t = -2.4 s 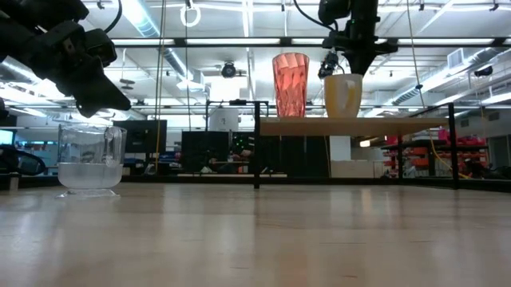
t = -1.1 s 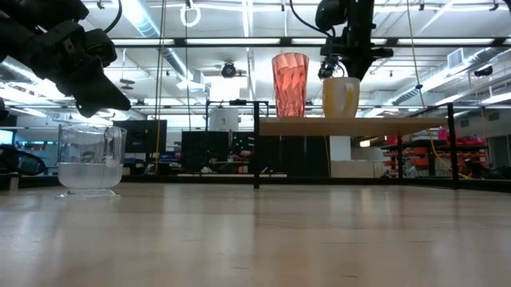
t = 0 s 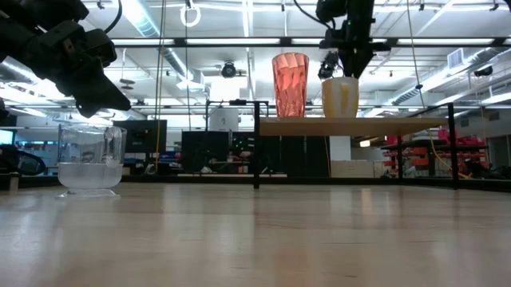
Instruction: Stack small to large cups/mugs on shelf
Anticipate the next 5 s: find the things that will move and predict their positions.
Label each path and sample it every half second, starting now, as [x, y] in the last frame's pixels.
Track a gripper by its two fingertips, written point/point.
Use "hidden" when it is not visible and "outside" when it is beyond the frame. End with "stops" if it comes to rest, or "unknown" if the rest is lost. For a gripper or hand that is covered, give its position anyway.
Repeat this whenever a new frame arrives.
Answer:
robot's left gripper: [129, 108]/[129, 105] [129, 108]/[129, 105] [129, 108]/[129, 105] [129, 108]/[129, 105] [129, 108]/[129, 105] [129, 108]/[129, 105] [123, 116]/[122, 113] [120, 119]/[120, 116] [118, 133]/[118, 131] [112, 155]/[112, 153] [91, 160]/[91, 157]
robot's right gripper: [347, 81]/[354, 81] [335, 51]/[339, 52] [344, 73]/[345, 73] [334, 78]/[334, 78] [341, 88]/[341, 88] [325, 69]/[326, 69] [323, 11]/[323, 12] [373, 6]/[373, 7] [370, 102]/[371, 103] [365, 110]/[366, 111] [366, 113]/[367, 114]

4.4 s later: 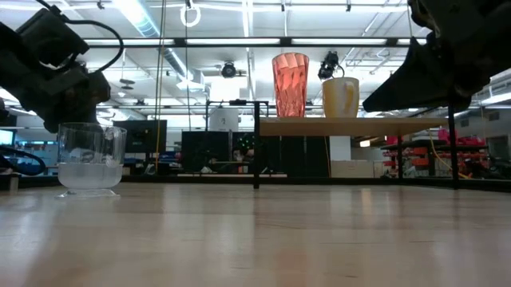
clear footed mug: [91, 159] [91, 159] [91, 159] [91, 159] [98, 159] [111, 159] [128, 159] [143, 159] [149, 159] stops
robot's left gripper: [115, 151]/[116, 150] [98, 159]/[98, 157] [75, 159]/[74, 157] [70, 155]/[69, 154] [77, 145]/[77, 144] [89, 148]/[89, 148] [107, 153]/[107, 153] [134, 156]/[134, 155] [156, 161]/[156, 161] [149, 176]/[149, 176] [113, 190]/[113, 190]
robot's right gripper: [365, 109]/[365, 110] [366, 113]/[367, 114] [366, 113]/[367, 114] [376, 128]/[376, 128] [370, 117]/[370, 118] [359, 124]/[359, 125] [344, 134]/[344, 135] [309, 146]/[309, 147] [241, 135]/[242, 137] [238, 141]/[241, 144] [200, 144]/[204, 148]

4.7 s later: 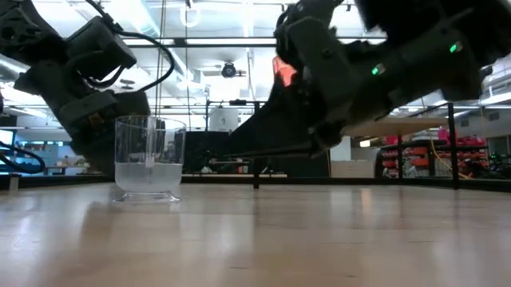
robot's left gripper: [137, 185]/[137, 185] [115, 175]/[114, 174] [120, 173]/[120, 173] [121, 172]/[121, 172] [122, 171]/[122, 171] [124, 171]/[124, 171] [125, 170]/[125, 170] [126, 170]/[126, 170] [128, 170]/[128, 169] stops
robot's right gripper: [223, 151]/[226, 153] [176, 124]/[180, 129] [159, 140]/[163, 143] [145, 151]/[150, 154] [141, 143]/[146, 146] [133, 131]/[138, 135] [133, 130]/[139, 134] [123, 124]/[128, 129] [127, 130]/[129, 131] [124, 126]/[130, 131] [122, 144]/[128, 149]

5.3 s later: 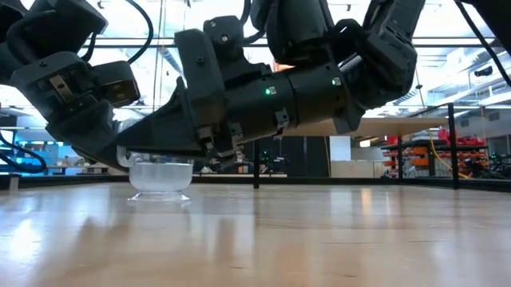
clear footed mug: [159, 159] [163, 160] [182, 161] [183, 161] [185, 161] [188, 162] stops
robot's left gripper: [131, 167]/[130, 167] [131, 167]/[131, 166] [132, 166]/[132, 165] [138, 158]/[138, 157] [140, 157]/[139, 157] [140, 157]/[139, 157] [150, 135]/[149, 134] [153, 126]/[152, 124] [149, 126]/[149, 124] [158, 147]/[157, 146] [168, 150]/[167, 149]
robot's right gripper: [121, 138]/[127, 142] [130, 141]/[134, 143] [161, 143]/[166, 145] [158, 134]/[164, 137] [160, 134]/[161, 135] [162, 140]/[164, 141] [161, 140]/[168, 143] [161, 136]/[168, 139] [164, 141]/[172, 144] [167, 145]/[173, 148] [170, 153]/[176, 155]

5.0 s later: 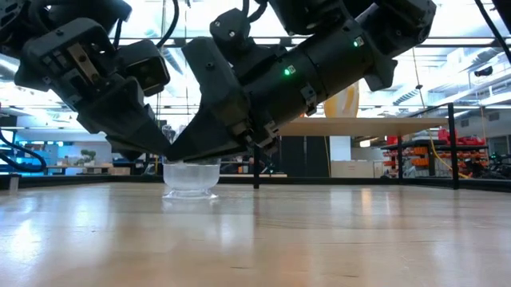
clear footed mug: [192, 163] [192, 163] [200, 162] [241, 131] [319, 62] [395, 15] [422, 33] [432, 66] [431, 66] [426, 59] [415, 62]
robot's left gripper: [168, 150]/[167, 149] [167, 146]/[166, 146] [165, 141]/[165, 140] [150, 132]/[149, 131] [154, 139]/[153, 138] [155, 139]/[155, 139] [156, 140]/[156, 139] [162, 141]/[161, 140] [173, 142]/[173, 142] [177, 141]/[177, 141] [177, 141]/[177, 141]
robot's right gripper: [170, 153]/[176, 155] [172, 151]/[177, 153] [174, 151]/[176, 151] [199, 145]/[200, 145] [300, 35]/[301, 35] outside [407, 3]/[407, 3] [420, 50]/[421, 51] [420, 55]/[420, 55] [413, 47]/[413, 48] [398, 49]/[398, 50]

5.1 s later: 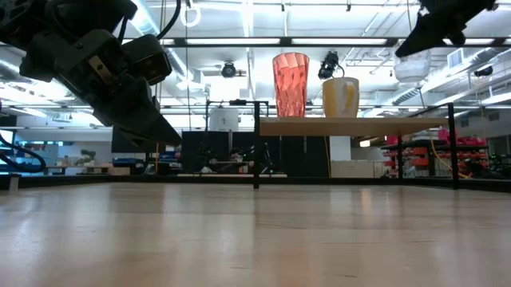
clear footed mug: [412, 63] [400, 82] [391, 97] [389, 103] stops
robot's left gripper: [177, 141]/[177, 141] [178, 140]/[178, 140] [179, 139]/[179, 139] [179, 139]/[178, 139] [179, 139]/[178, 139] [179, 139]/[178, 139] [179, 139]/[179, 139] [180, 140]/[180, 139] [189, 141]/[188, 140] stops
robot's right gripper: [397, 55]/[398, 55] [386, 69]/[386, 69] [380, 87]/[380, 87] [379, 101]/[379, 102] [379, 101]/[381, 102] [377, 93]/[380, 96] [382, 91]/[387, 94] [394, 78]/[398, 81] [380, 79]/[380, 79] [363, 85]/[363, 85] [373, 88]/[373, 88]

